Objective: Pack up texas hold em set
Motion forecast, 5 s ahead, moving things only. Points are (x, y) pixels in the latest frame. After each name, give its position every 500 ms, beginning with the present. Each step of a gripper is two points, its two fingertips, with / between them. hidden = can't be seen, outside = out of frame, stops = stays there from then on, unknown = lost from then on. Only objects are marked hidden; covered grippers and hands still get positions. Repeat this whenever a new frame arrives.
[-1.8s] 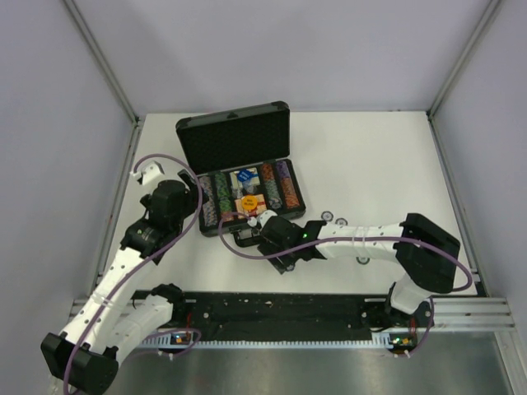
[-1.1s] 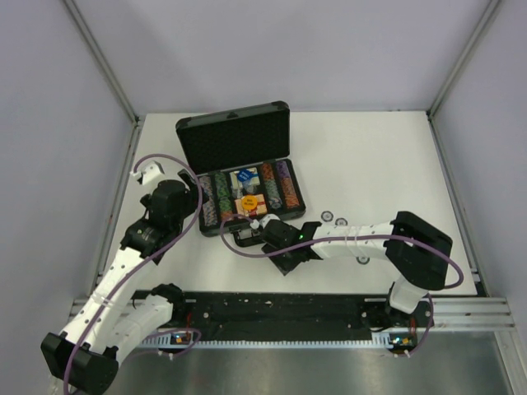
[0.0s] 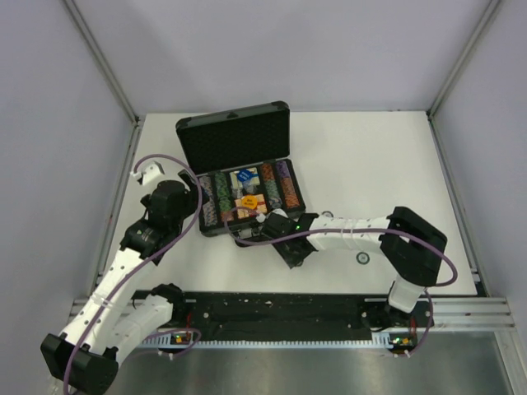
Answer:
blue and white poker chip: (297, 262) (325, 238) (325, 232) stops
robot's left gripper: (177, 204)/(201, 188) (177, 205)/(201, 189) (177, 205)/(202, 189) (177, 206)/(201, 189) (177, 206)/(201, 190) (177, 205)/(201, 189) (177, 196)/(201, 179) stops
robot's right gripper: (293, 260)/(301, 254) (323, 234)/(332, 231) (321, 226)/(331, 222) (317, 227)/(331, 221) (332, 210)/(349, 209) (336, 221)/(353, 220) (335, 223)/(350, 222) (336, 222)/(348, 222) (338, 221)/(348, 221) (324, 224)/(334, 223) (319, 226)/(331, 225)

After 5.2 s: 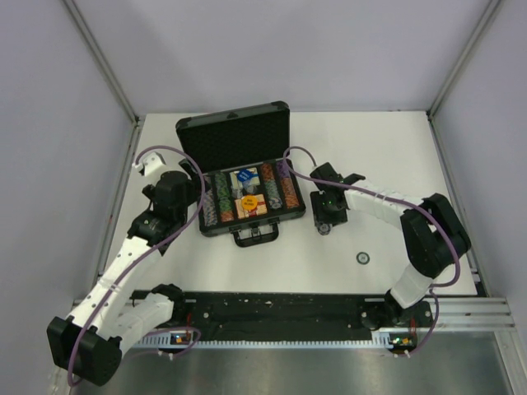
robot's left gripper: (176, 193)/(200, 176) (176, 193)/(199, 176) (174, 193)/(198, 175) (173, 193)/(196, 175) (172, 193)/(196, 175) (173, 193)/(196, 175) (174, 193)/(197, 175) (174, 193)/(197, 176) (174, 203)/(197, 186) (201, 221)/(216, 214) (217, 234)/(217, 234)
robot's right gripper: (319, 226)/(332, 224) (316, 213)/(331, 212) (320, 213)/(335, 212) (322, 216)/(336, 217) (325, 216)/(335, 216) (325, 214)/(334, 214) (321, 225)/(329, 225) (312, 223)/(321, 222) (296, 228)/(308, 224) (289, 223)/(301, 220) (290, 223)/(301, 220)

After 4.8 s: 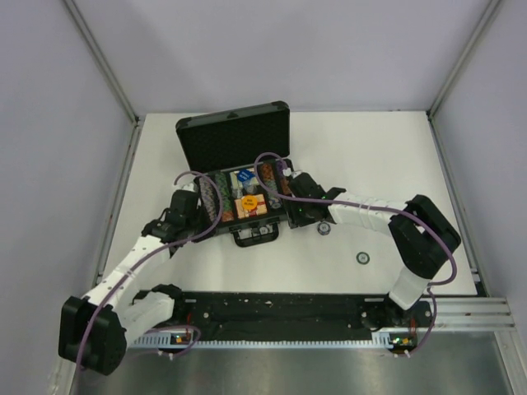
black poker case: (241, 173) (240, 171) (236, 166) (232, 161) (229, 156) (225, 156) (222, 156) (218, 155) stops
robot's left gripper: (217, 231)/(217, 231) (214, 235)/(214, 235) (210, 230)/(210, 230) (212, 218)/(212, 218) (218, 213)/(218, 213) (216, 211)/(218, 210) (213, 210)/(215, 209) (206, 211)/(208, 210) (192, 215)/(195, 212) stops
robot's right gripper: (290, 223)/(301, 220) (291, 223)/(301, 220) (287, 215)/(297, 212) (278, 207)/(289, 204) (269, 210)/(282, 206) (261, 212)/(274, 207) (256, 215)/(269, 210) (245, 219)/(259, 211) (247, 218)/(258, 211) (266, 228)/(275, 223) (284, 237)/(296, 231)

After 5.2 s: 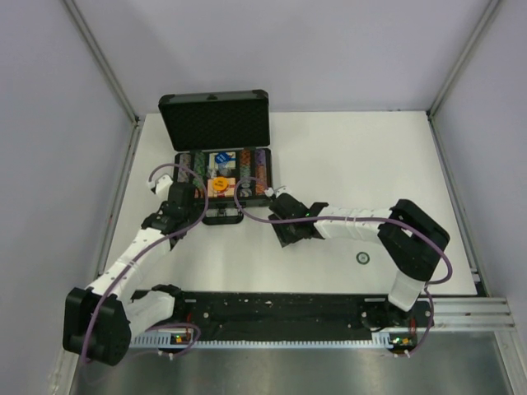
robot's left gripper: (193, 216)/(198, 212) (192, 216)/(197, 211) (193, 217)/(199, 212) (193, 217)/(199, 212) (194, 217)/(200, 213) (194, 217)/(200, 213) (194, 217)/(200, 212) (195, 217)/(201, 212) (195, 216)/(201, 212) (196, 217)/(205, 210) (200, 217)/(221, 202)
robot's right gripper: (284, 239)/(298, 232) (288, 237)/(297, 232) (311, 232)/(320, 228) (319, 225)/(329, 222) (322, 226)/(332, 223) (317, 226)/(337, 221) (314, 225)/(334, 219) (316, 227)/(327, 223) (316, 231)/(332, 226) (320, 231)/(331, 229) (323, 231)/(333, 229)

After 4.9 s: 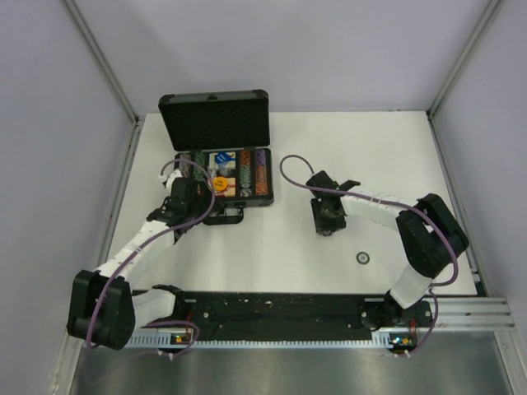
blue and white poker chip: hidden hidden (311, 208) (304, 205) (301, 204) (298, 205) hidden hidden hidden hidden hidden
robot's left gripper: (198, 218)/(219, 203) (211, 214)/(232, 202) (244, 209)/(264, 204) (283, 211)/(298, 208) (297, 207)/(305, 205) (301, 204)/(303, 203) (279, 200)/(280, 200) (246, 169)/(248, 171) (242, 180)/(243, 182) (243, 183)/(244, 185) (244, 184)/(246, 187)
robot's right gripper: (322, 231)/(333, 230) (320, 222)/(330, 221) (304, 202)/(314, 204) (300, 203)/(309, 209) (297, 203)/(306, 210) (297, 200)/(305, 207) (317, 177)/(334, 193) (337, 191)/(357, 204) stops

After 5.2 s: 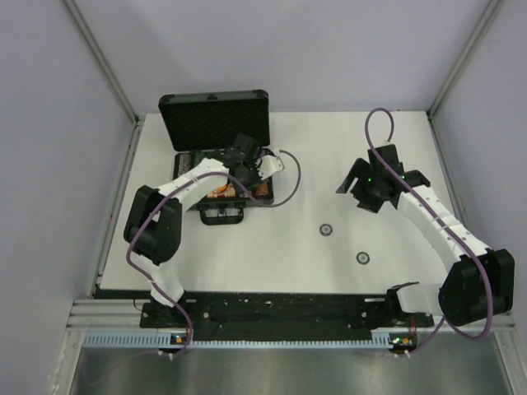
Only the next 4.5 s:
robot's left gripper: (242, 182)/(245, 190) (238, 173)/(244, 184) (245, 191)/(246, 191) (249, 205)/(249, 205) (248, 203)/(248, 203) (242, 191)/(242, 191) (244, 192)/(245, 194) (243, 192)/(248, 197) (242, 192)/(247, 198) (238, 191)/(244, 197)
robot's right gripper: (340, 191)/(359, 204) (339, 197)/(358, 208) (340, 206)/(359, 217) (340, 209)/(359, 220) (340, 209)/(359, 219) (340, 210)/(359, 220) (334, 220)/(355, 225) (322, 231)/(345, 229) (320, 229)/(339, 225) (320, 227)/(337, 224)

